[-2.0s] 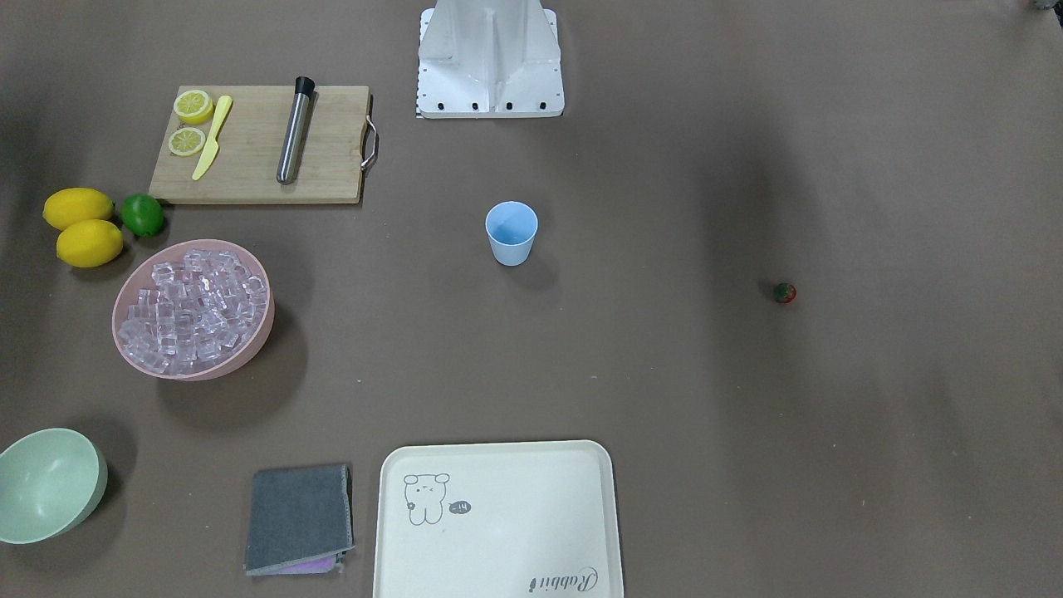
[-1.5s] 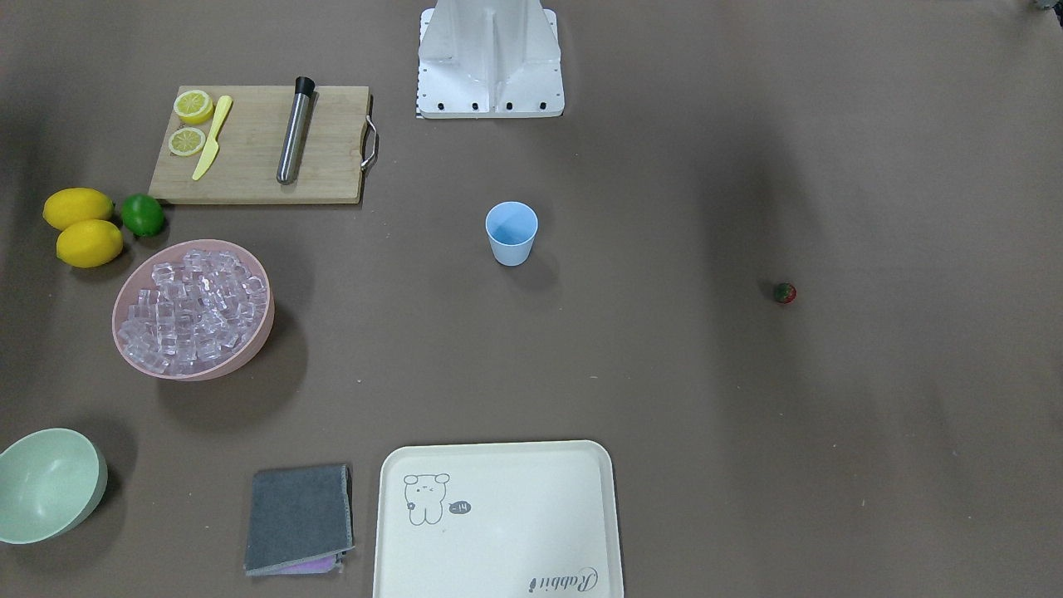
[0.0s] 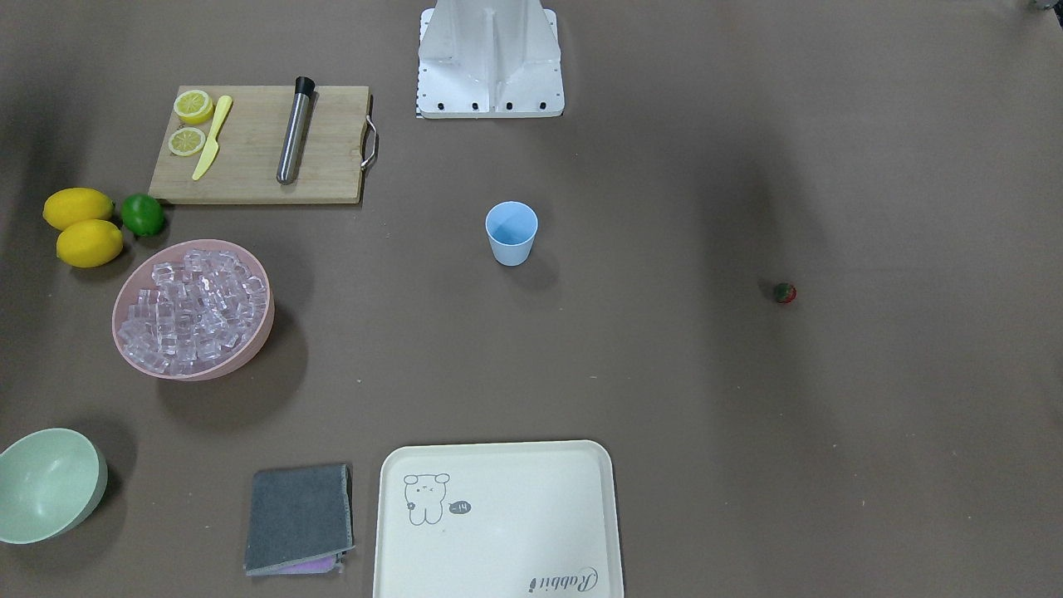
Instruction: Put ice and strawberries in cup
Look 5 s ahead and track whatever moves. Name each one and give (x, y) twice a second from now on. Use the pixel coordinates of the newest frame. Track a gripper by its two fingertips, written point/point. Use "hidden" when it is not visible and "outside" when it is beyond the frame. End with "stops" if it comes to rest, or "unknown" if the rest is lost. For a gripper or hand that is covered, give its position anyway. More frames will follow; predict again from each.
robot's left gripper: outside outside/(1001, 274) (1056, 303)/(989, 276) (1055, 303)/(988, 276) (1052, 302)/(986, 275) (1051, 302)/(985, 275) stops
robot's right gripper: outside outside (115, 311)/(51, 306) (184, 298)/(122, 294) (204, 283)/(148, 281) (192, 266)/(145, 270) (196, 267)/(155, 272) (182, 272)/(141, 278) (175, 275)/(134, 282) (173, 279)/(139, 285) (168, 283)/(145, 287)

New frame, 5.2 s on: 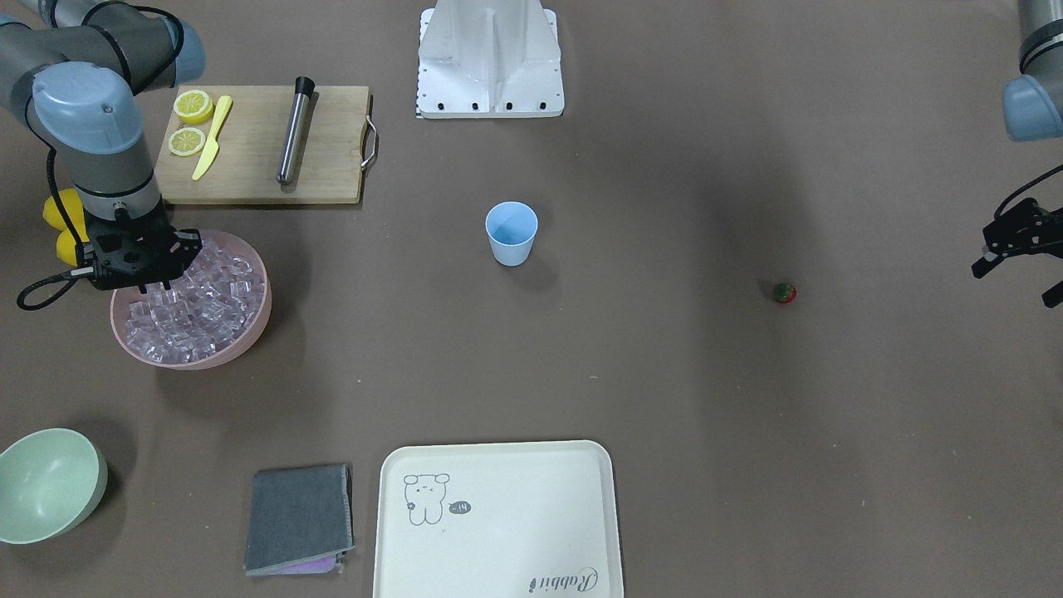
clear ice cube: (156, 287) (156, 289) (205, 282) (317, 258) (426, 234) (474, 224) (507, 218) hidden hidden hidden hidden
robot's left gripper: (1043, 302)/(978, 275) (1039, 302)/(974, 275) (1034, 302)/(969, 275) (1031, 302)/(967, 275) (1021, 301)/(958, 275) stops
robot's right gripper: (165, 284)/(146, 288) (164, 287)/(145, 290) (210, 283)/(190, 283) (322, 265)/(303, 263) (449, 234)/(432, 232) (511, 221)/(495, 219) (513, 218)/(497, 215) (533, 215)/(479, 207) (467, 238)/(401, 230) (347, 272)/(275, 267) (242, 280)/(169, 283)

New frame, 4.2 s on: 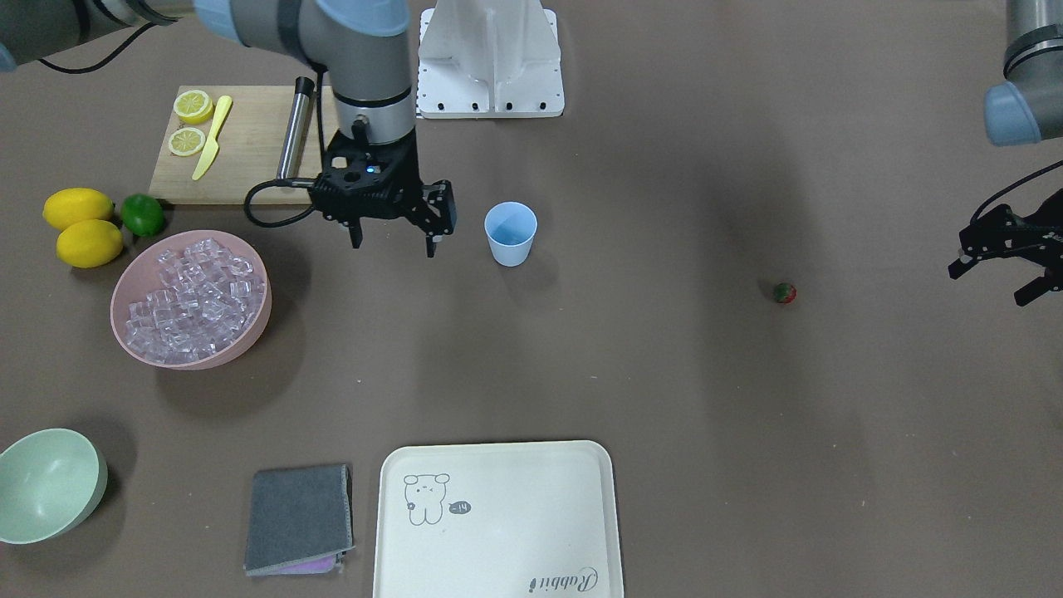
clear ice cube: (169, 261) (169, 261) (169, 261) (169, 261) (169, 263) (168, 266) (167, 266) (166, 266) (168, 266) (169, 266) (213, 256)
robot's left gripper: (1015, 300)/(954, 275) (1015, 299)/(954, 274) (1015, 298)/(954, 273) (1015, 298)/(954, 272) (1011, 298)/(949, 272) (998, 300)/(937, 276) (994, 301)/(934, 276) stops
robot's right gripper: (422, 253)/(354, 245) (296, 277)/(223, 275) (215, 278)/(141, 284) (185, 271)/(112, 286) (175, 267)/(126, 281) (179, 264)/(150, 274) (182, 260)/(154, 270) (177, 257)/(150, 267) (179, 257)/(152, 267) (178, 259)/(158, 267) (158, 262)/(140, 268)

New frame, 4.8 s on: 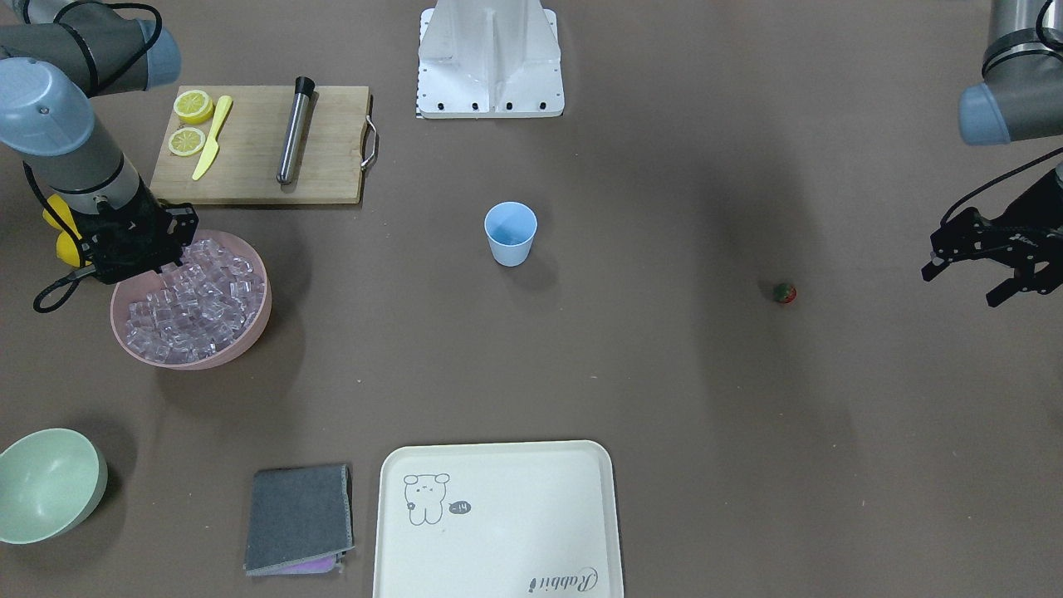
clear ice cube: (169, 266) (256, 247) (341, 227) (410, 207) (480, 186) hidden hidden hidden hidden hidden hidden
robot's left gripper: (987, 301)/(926, 277) (986, 301)/(926, 277) (974, 302)/(915, 278) (969, 302)/(910, 279) (968, 300)/(910, 277) (968, 299)/(909, 277) (967, 300)/(909, 277) (967, 300)/(909, 277) (967, 301)/(909, 278) (962, 302)/(904, 279) (959, 304)/(900, 281)
robot's right gripper: (171, 262)/(154, 268) (185, 256)/(166, 260) (356, 225)/(339, 223) (470, 180)/(454, 177) (505, 172)/(491, 169) (513, 195)/(499, 193) (518, 211)/(503, 208) (534, 202)/(475, 192) (428, 226)/(362, 218) (289, 255)/(216, 256) (218, 254)/(149, 264)

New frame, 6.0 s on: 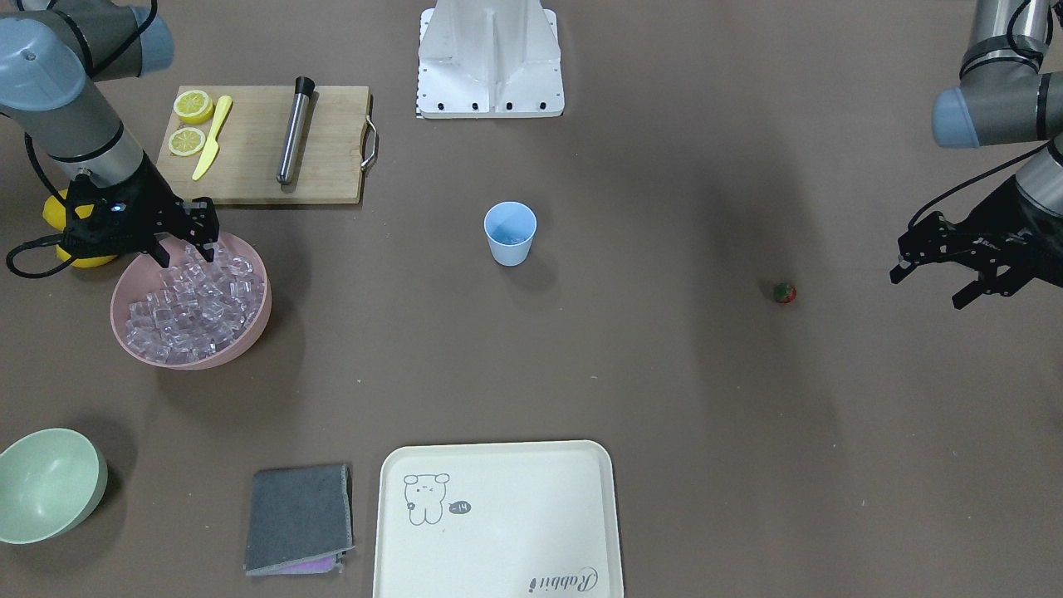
clear ice cube: (209, 249) (209, 250) (210, 251) (214, 249) (223, 241) (233, 233) (275, 224) (393, 211) (497, 201) (502, 217) (506, 232)
robot's left gripper: (953, 304)/(895, 280) (952, 303)/(893, 280) (944, 303)/(887, 280) (934, 302)/(878, 278) stops
robot's right gripper: (208, 257)/(168, 262) (225, 253)/(185, 256) (228, 249)/(195, 250) (228, 248)/(205, 249) (224, 247)/(209, 247) (225, 234)/(209, 234) (314, 216)/(297, 215) (462, 194)/(446, 194) (507, 199)/(492, 198) (514, 199)/(499, 198) (526, 200)/(483, 199)

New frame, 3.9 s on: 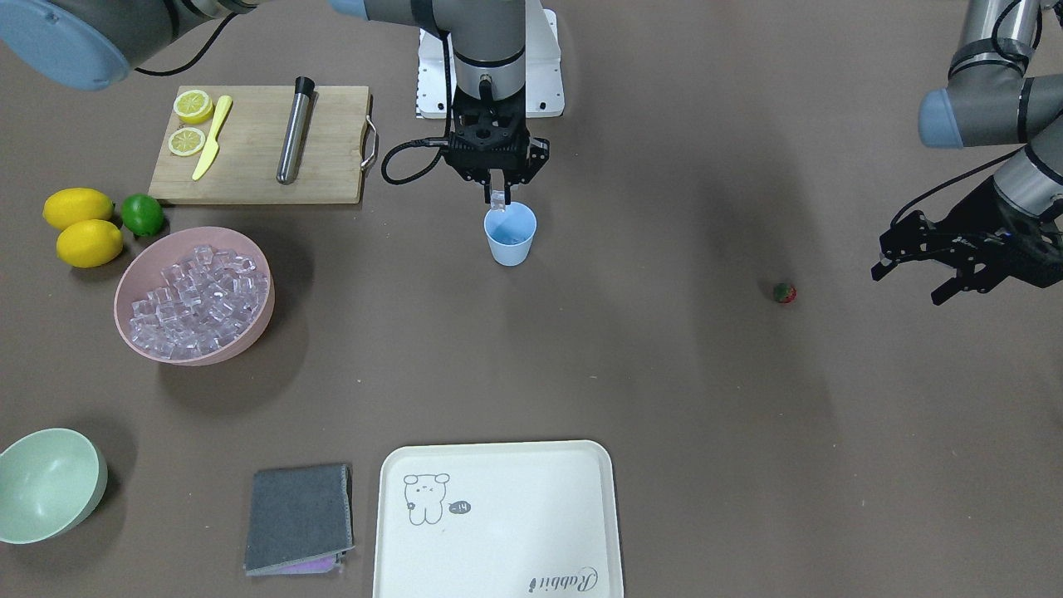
clear ice cube: (497, 199) (501, 215) (506, 230) stops
robot's left gripper: (932, 300)/(876, 277) (932, 299)/(876, 277) (932, 299)/(876, 277) (932, 299)/(876, 277) (926, 297)/(870, 280) (859, 297)/(803, 288) (830, 299)/(776, 292) (805, 294)/(756, 286) (794, 294)/(758, 287) (799, 297)/(766, 291) (797, 299)/(770, 294)
robot's right gripper: (506, 198)/(491, 198) (513, 200)/(498, 199) (524, 199)/(489, 198) (443, 236)/(375, 230) (230, 279)/(147, 286) (37, 279)/outside outside stops

